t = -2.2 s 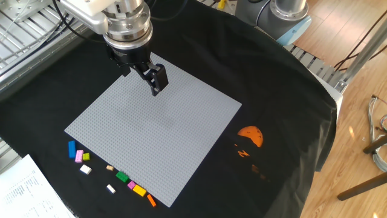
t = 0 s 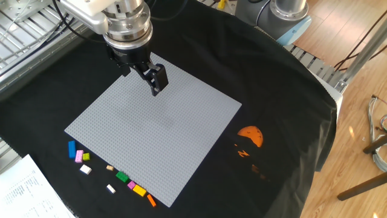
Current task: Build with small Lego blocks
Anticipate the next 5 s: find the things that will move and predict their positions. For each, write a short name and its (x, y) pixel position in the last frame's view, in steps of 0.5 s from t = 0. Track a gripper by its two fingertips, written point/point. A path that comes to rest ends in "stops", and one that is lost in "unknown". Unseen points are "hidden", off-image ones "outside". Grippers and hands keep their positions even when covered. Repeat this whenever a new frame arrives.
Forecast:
gripper: (155, 89)/(129, 72) (155, 89)/(129, 72) (155, 89)/(129, 72) (146, 91)/(133, 83) (141, 97)/(120, 89) (143, 87)/(109, 84) (141, 87)/(107, 90) (139, 86)/(105, 91) (134, 89)/(101, 93) (140, 94)/(103, 95) (132, 97)/(92, 100)

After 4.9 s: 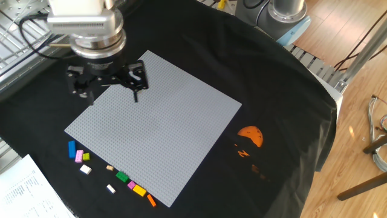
gripper: (136, 97)/(96, 99) (118, 96)/(81, 102) (98, 96)/(63, 106) (85, 103)/(52, 112) (83, 106)/(47, 115) (84, 108)/(48, 117) (77, 108)/(44, 118) (72, 121)/(49, 128) (74, 134)/(51, 139) (77, 141)/(58, 145) (80, 143)/(62, 146)

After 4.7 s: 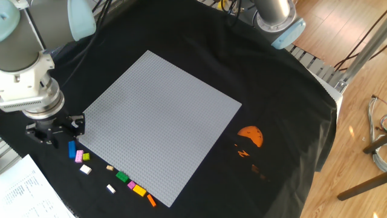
blue Lego brick: (72, 149) (72, 149) (72, 149) (72, 149) (72, 149) (74, 148) (73, 144) (76, 136) (78, 130) (83, 126) (86, 128)
gripper: (78, 142)/(59, 145) (79, 144)/(62, 147) (78, 146)/(63, 148) (79, 147)/(64, 149) (80, 147)/(69, 149) (80, 147)/(74, 148) (79, 141)/(73, 142) (80, 135)/(75, 135) (82, 129)/(78, 128) (88, 125)/(85, 124) (91, 127)/(88, 126)

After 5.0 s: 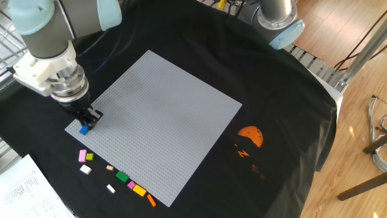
gripper: (91, 127)/(88, 126) (94, 130)/(88, 126) (97, 133)/(84, 124) (92, 131)/(88, 129) (91, 129)/(90, 128) (93, 131)/(88, 127) (95, 128)/(92, 125) (96, 126)/(93, 124) (98, 126)/(95, 124) (97, 128)/(93, 125) (102, 131)/(88, 122)

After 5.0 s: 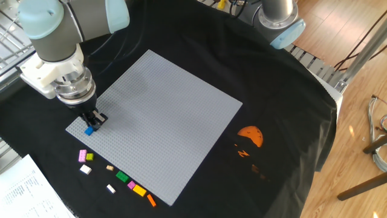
gripper: (102, 131)/(88, 121) (106, 134)/(85, 121) (104, 135)/(87, 125) (99, 132)/(91, 128) (98, 130)/(90, 125) (97, 130)/(88, 125) (97, 131)/(87, 125) (93, 128)/(92, 128) stops

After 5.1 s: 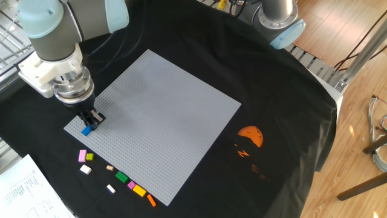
gripper: (93, 126)/(92, 126) (91, 127)/(91, 126) (91, 127)/(91, 127) (94, 128)/(93, 127) (97, 131)/(90, 127) (99, 133)/(89, 127) (99, 135)/(87, 129) (98, 133)/(87, 127) (93, 129)/(89, 126) (89, 129)/(88, 128) (88, 130)/(87, 129)

